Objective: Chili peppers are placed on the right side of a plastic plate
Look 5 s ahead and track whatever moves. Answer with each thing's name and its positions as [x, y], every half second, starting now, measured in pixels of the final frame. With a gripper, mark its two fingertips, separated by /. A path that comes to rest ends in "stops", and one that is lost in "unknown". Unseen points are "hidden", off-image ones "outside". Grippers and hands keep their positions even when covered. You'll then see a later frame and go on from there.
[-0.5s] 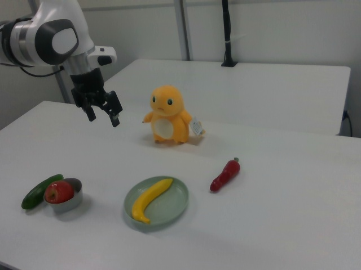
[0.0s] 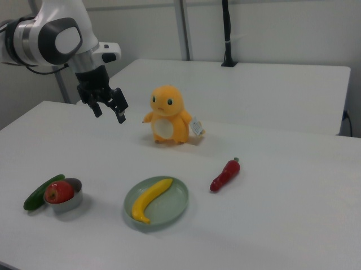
red chili pepper: [226, 175] [226, 175] [226, 175] [226, 175] [226, 175] [226, 175] [226, 175] [227, 176] [219, 180] [212, 185] [205, 193]
gripper: [123, 121]/[102, 116] [134, 121]/[114, 115] [167, 137]/[145, 132] [220, 169]/[197, 165] [237, 172]/[214, 170] [240, 173]/[218, 168] [239, 178]/[218, 173] [236, 178]/[226, 175] [231, 177]/[220, 176] [216, 190]/[205, 190] [213, 195]/[196, 195]

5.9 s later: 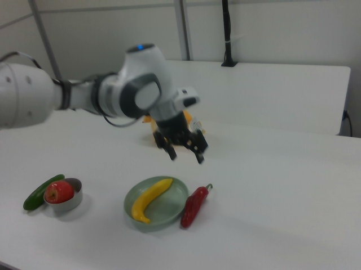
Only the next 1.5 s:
gripper: [202, 162]/[177, 159] [152, 125]/[127, 120] [143, 121]/[120, 115] [140, 121]/[118, 114]

